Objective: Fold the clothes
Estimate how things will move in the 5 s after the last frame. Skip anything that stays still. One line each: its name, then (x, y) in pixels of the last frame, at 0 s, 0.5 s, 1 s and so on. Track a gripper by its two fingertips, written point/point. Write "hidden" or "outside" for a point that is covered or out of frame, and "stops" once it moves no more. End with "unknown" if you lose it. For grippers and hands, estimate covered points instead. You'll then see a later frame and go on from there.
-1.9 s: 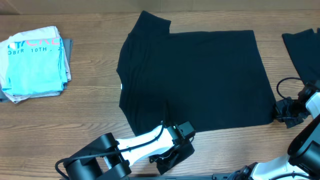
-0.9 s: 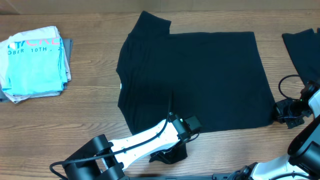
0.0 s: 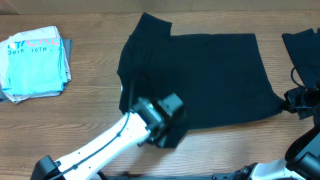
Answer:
black t-shirt: (191, 79) (188, 69) stops
robot's left gripper: (148, 136)/(148, 136) (139, 95)/(139, 95) (139, 87)/(140, 87) (130, 82)/(130, 82) (130, 84)/(133, 84) (124, 79)/(137, 80) (139, 70)/(144, 71) (155, 78)/(168, 82) (157, 85)/(171, 91) (158, 88)/(169, 95) (159, 87)/(170, 93)
robot's right gripper: (284, 108)/(284, 108) (275, 88)/(275, 88) (270, 72)/(270, 72) (266, 75)/(266, 75) (265, 72)/(265, 72) (257, 54)/(270, 70) (262, 57)/(276, 74) (265, 60)/(279, 77) stops

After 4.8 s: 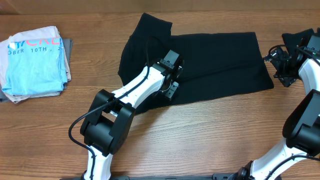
robot's left gripper: (159, 87)/(170, 93) (160, 88)/(168, 92) (160, 87)/(169, 92) (163, 92)/(163, 92) (160, 72)/(163, 74) (154, 72)/(160, 76) (156, 75)/(170, 86) (158, 81)/(167, 88) (159, 80)/(159, 80) (162, 64)/(165, 68) (149, 55)/(158, 60)

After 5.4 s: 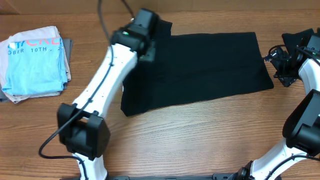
robot's left gripper: (126, 51)/(144, 53) (125, 75)/(137, 71) (129, 78)/(144, 67) (128, 78)/(138, 67) (131, 79)/(138, 70) (136, 74)/(139, 69) (135, 68)/(137, 66) (134, 61)/(134, 61) (131, 65)/(131, 65) (140, 78)/(140, 77) (138, 80)/(138, 80)

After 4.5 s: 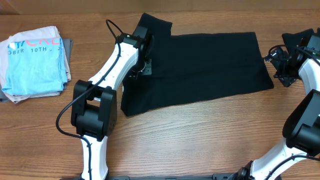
robot's left gripper: (140, 78)/(140, 77) (138, 80)/(138, 80) (139, 75)/(139, 75) (143, 64)/(143, 64) (141, 62)/(144, 62) (127, 58)/(136, 58) (133, 57)/(142, 57) (133, 58)/(148, 61) (139, 58)/(150, 61) (143, 61)/(145, 62) (133, 68)/(133, 68)

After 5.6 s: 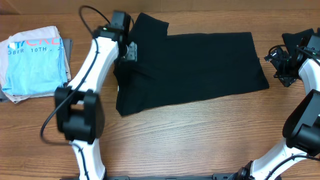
black t-shirt: (186, 67) (186, 67) (186, 67) (186, 67) (186, 67) (186, 68) (188, 74) (189, 85) (186, 89) stops
robot's left gripper: (114, 56)/(131, 55) (106, 58)/(126, 54) (104, 64)/(125, 57) (120, 73)/(127, 70) (127, 93)/(127, 93) (130, 103)/(131, 103) (130, 110)/(130, 109) (126, 123)/(128, 122) (120, 125)/(122, 124) (109, 61)/(131, 56) (107, 54)/(132, 48)
robot's right gripper: (265, 60)/(279, 77) (264, 60)/(278, 78) (259, 79)/(268, 91) (260, 75)/(260, 75) (258, 79)/(258, 79) (256, 83)/(256, 83) (256, 102)/(256, 102) (255, 120)/(255, 120) (260, 116)/(260, 116) (263, 64)/(277, 78) (253, 47)/(269, 59)

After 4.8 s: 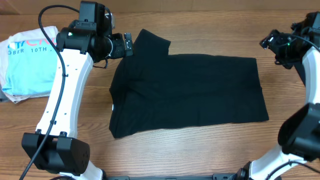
robot's right gripper: (258, 44)/(275, 58) (253, 53)/(267, 65) (246, 54)/(258, 64) (242, 54)/(254, 62) (241, 45)/(250, 51) (259, 36)/(262, 42) (244, 52)/(254, 59) (254, 56)/(254, 56) (249, 58)/(259, 62) (251, 59)/(251, 59) (252, 56)/(252, 56)

